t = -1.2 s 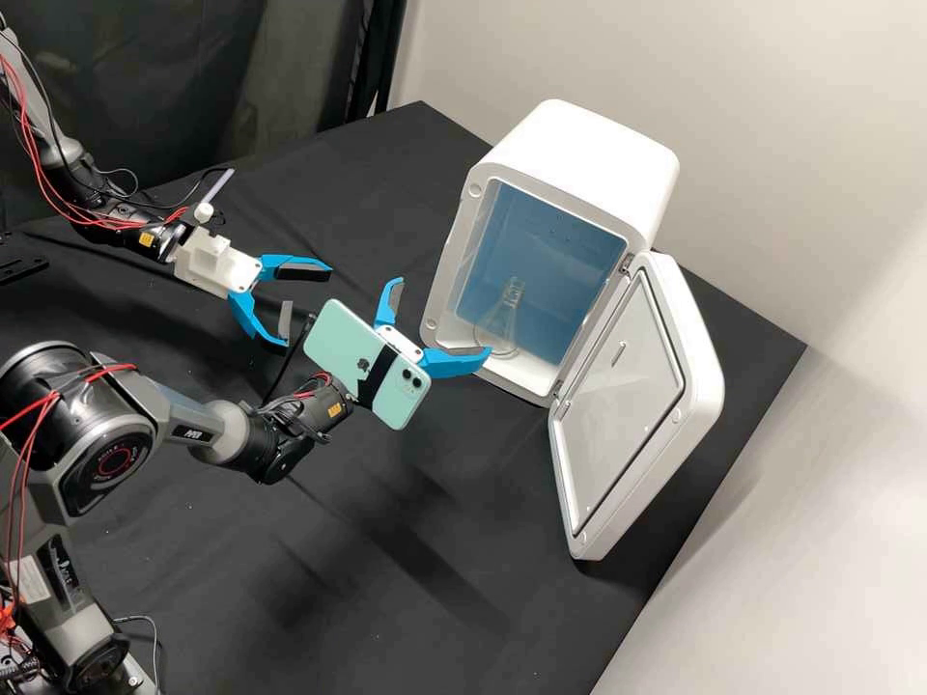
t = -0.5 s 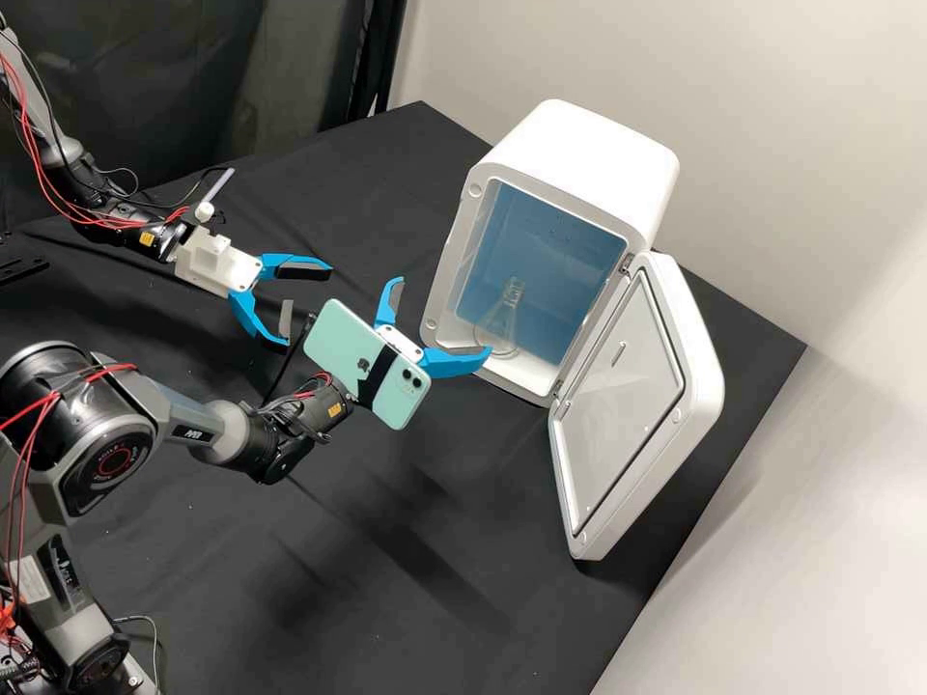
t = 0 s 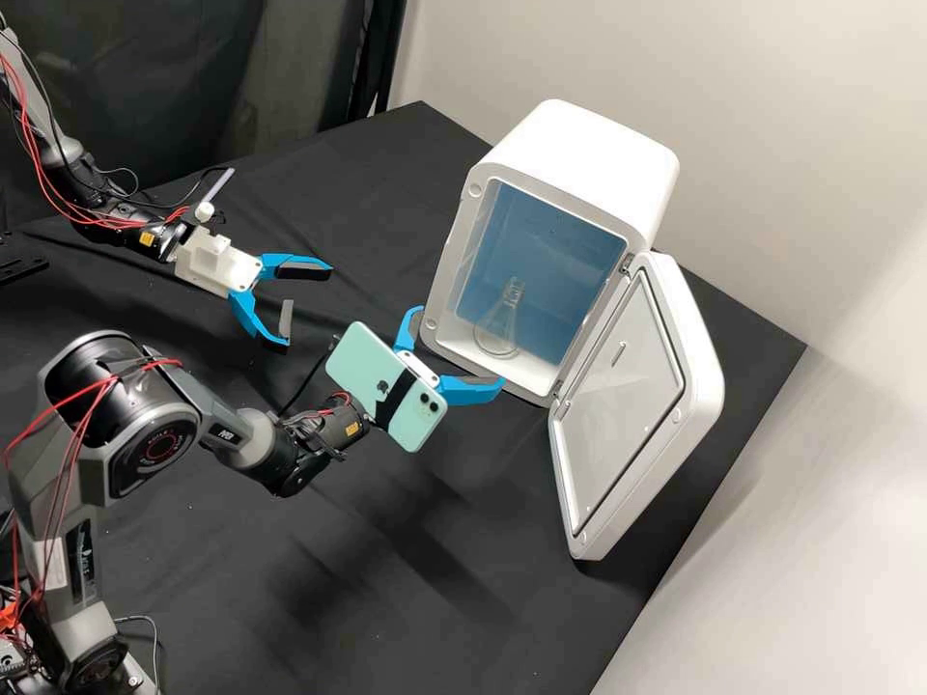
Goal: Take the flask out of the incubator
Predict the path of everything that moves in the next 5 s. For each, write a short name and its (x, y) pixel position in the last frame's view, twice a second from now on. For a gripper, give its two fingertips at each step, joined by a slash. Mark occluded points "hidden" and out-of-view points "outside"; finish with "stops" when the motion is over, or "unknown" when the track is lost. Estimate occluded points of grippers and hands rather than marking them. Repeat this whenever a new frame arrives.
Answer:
right gripper: (422, 307)/(504, 381) (426, 307)/(510, 381) (428, 298)/(511, 367) (429, 286)/(511, 350) (444, 301)/(527, 362) (466, 303)/(546, 365) (469, 308)/(548, 369) (462, 299)/(534, 365) (471, 291)/(543, 361) (489, 288)/(566, 360) (470, 301)/(553, 350)

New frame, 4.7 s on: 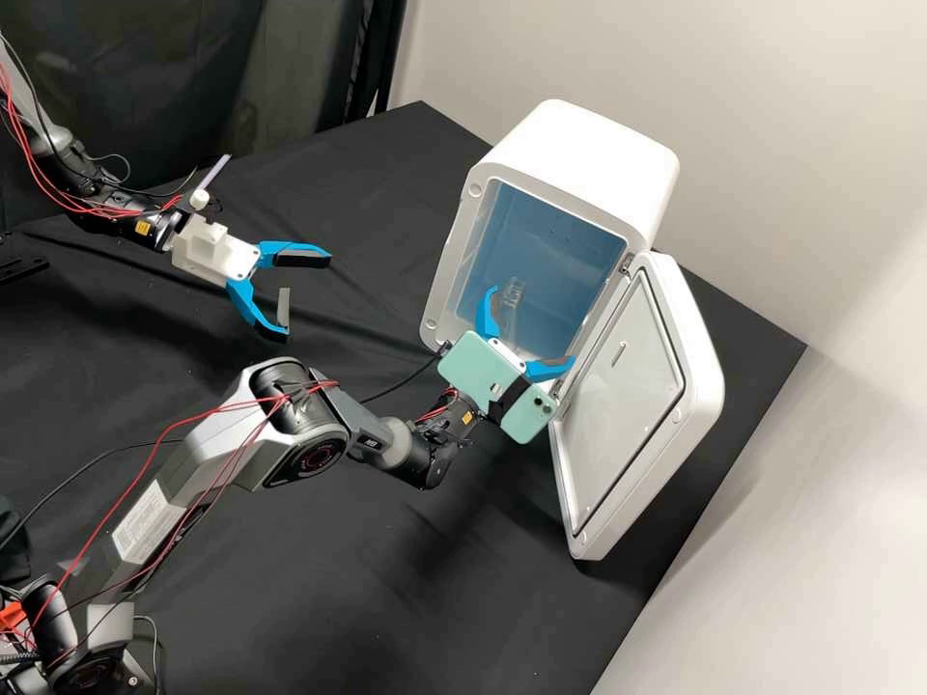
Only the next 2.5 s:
right gripper: (495, 287)/(574, 359) (457, 309)/(543, 346) (463, 317)/(549, 358) (480, 306)/(567, 357) (493, 285)/(582, 342) (500, 281)/(585, 345)

